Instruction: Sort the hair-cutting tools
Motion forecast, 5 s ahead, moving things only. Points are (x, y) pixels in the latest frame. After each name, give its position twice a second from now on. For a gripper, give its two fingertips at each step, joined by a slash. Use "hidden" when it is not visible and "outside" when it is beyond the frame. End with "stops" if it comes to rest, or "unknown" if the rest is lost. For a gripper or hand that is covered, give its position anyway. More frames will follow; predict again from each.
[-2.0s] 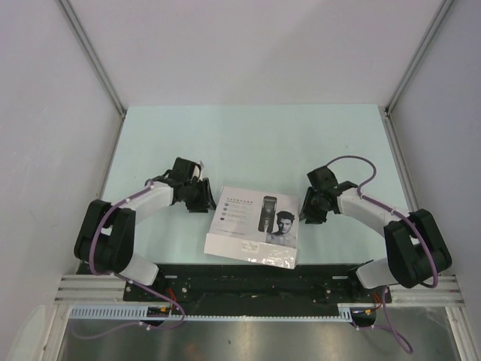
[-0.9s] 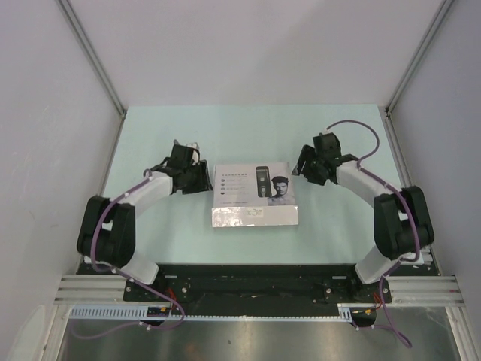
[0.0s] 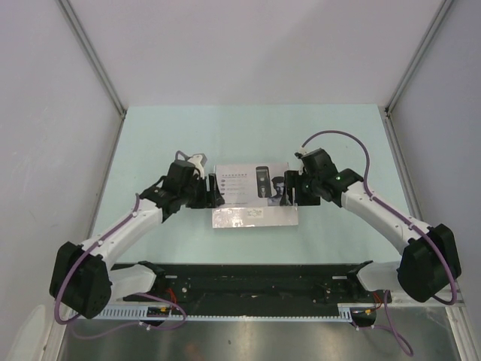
robot's right gripper: (282, 203)/(298, 203) (286, 210)/(303, 210) (281, 207)/(299, 205) (278, 209)/(292, 209) (281, 206)/(293, 209) (284, 207)/(302, 208) (279, 212)/(295, 214) (283, 211)/(295, 215) (283, 212)/(293, 215) (281, 208)/(294, 212) (283, 211)/(297, 214)

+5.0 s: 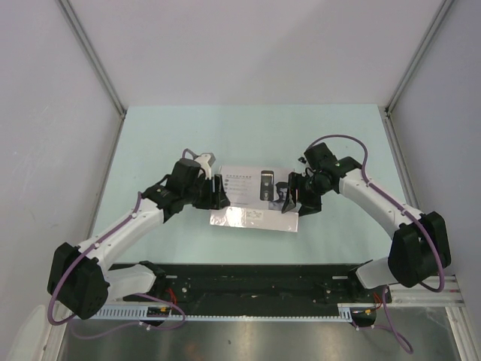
robot's right gripper: (283, 211)/(297, 214) (284, 210)/(302, 212) (285, 211)/(300, 213) (285, 212)/(300, 214) (285, 213)/(299, 214) (283, 215)/(304, 214) (284, 208)/(306, 207) (281, 222)/(303, 222) (283, 216)/(306, 215) (283, 213)/(305, 210) (281, 212)/(302, 210)

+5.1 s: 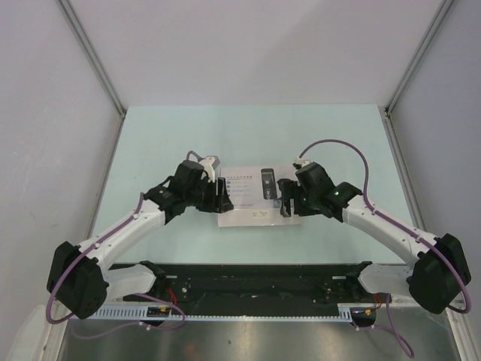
robot's left gripper: (220, 205)/(233, 207) (216, 203)/(235, 206) (207, 200)/(230, 202) (208, 203)/(228, 205) (212, 204)/(228, 205) (212, 207)/(227, 207) (209, 209)/(229, 209) (209, 213)/(229, 213) (214, 215)/(233, 216) stops
robot's right gripper: (281, 212)/(302, 210) (279, 202)/(300, 202) (279, 198)/(298, 199) (278, 198)/(297, 199) (278, 198)/(297, 200) (279, 203)/(297, 205) (278, 199)/(300, 200) (275, 196)/(296, 196) (273, 202)/(293, 200) (277, 194)/(295, 196) (275, 198)/(294, 198)

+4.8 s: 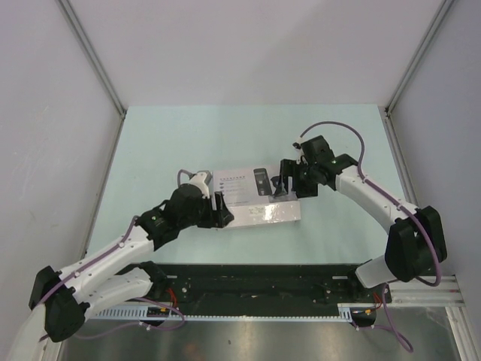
white hair clipper box: (256, 197) (259, 202) (262, 204) (262, 205) (262, 205) (262, 205) (262, 205) (262, 205) (262, 205) (261, 205) (257, 201)
robot's left gripper: (216, 216)/(233, 216) (218, 221)/(237, 225) (222, 225)/(236, 230) (222, 227)/(237, 231) (222, 227)/(236, 230) (220, 229)/(234, 232) (218, 229)/(234, 232) (215, 226)/(234, 230) (212, 222)/(232, 227) (214, 213)/(234, 214) (219, 207)/(237, 206)
robot's right gripper: (275, 195)/(294, 196) (279, 207)/(300, 205) (284, 209)/(303, 208) (285, 208)/(304, 208) (285, 208)/(304, 208) (286, 210)/(305, 210) (288, 201)/(311, 200) (278, 202)/(301, 196) (294, 216)/(318, 213) (284, 213)/(304, 212) (278, 209)/(297, 208)

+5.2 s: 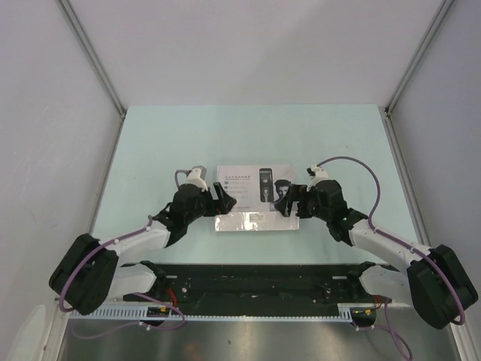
robot's left gripper: (218, 202)/(236, 200) (217, 194)/(237, 196) (217, 199)/(236, 204) (220, 204)/(237, 210) (219, 205)/(236, 211) (206, 210)/(227, 212) (212, 216)/(231, 219) (214, 215)/(230, 219) (214, 218)/(231, 223) stops
robot's right gripper: (275, 206)/(295, 205) (277, 206)/(298, 204) (284, 215)/(307, 212) (281, 219)/(304, 216) (275, 222)/(295, 218) (276, 221)/(296, 218) (273, 223)/(293, 221) (276, 223)/(295, 222) (276, 228)/(293, 229) (277, 227)/(291, 228) (283, 224)/(301, 224)

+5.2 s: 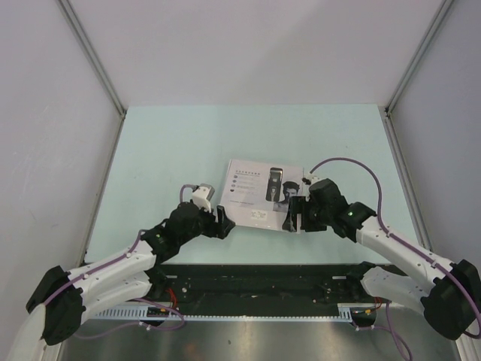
white hair clipper box: (262, 196) (262, 196) (262, 197) (263, 197) (264, 197) (266, 195) (266, 193) (266, 193) (266, 193) (265, 189) (270, 189)
robot's left gripper: (217, 217)/(234, 223) (217, 217)/(234, 222) (217, 217)/(234, 222) (218, 217)/(234, 222) (219, 217)/(235, 222) (217, 210)/(234, 214) (212, 192)/(233, 193) (211, 155)/(234, 153) (220, 153)/(235, 150) (222, 167)/(230, 165) (221, 181)/(231, 180)
robot's right gripper: (283, 227)/(302, 226) (285, 229)/(303, 227) (289, 227)/(306, 225) (294, 228)/(306, 227) (302, 228)/(310, 229) (308, 224)/(315, 226) (310, 215)/(317, 217) (278, 223)/(295, 219) (281, 234)/(292, 234) (280, 217)/(290, 218) (292, 213)/(308, 216)

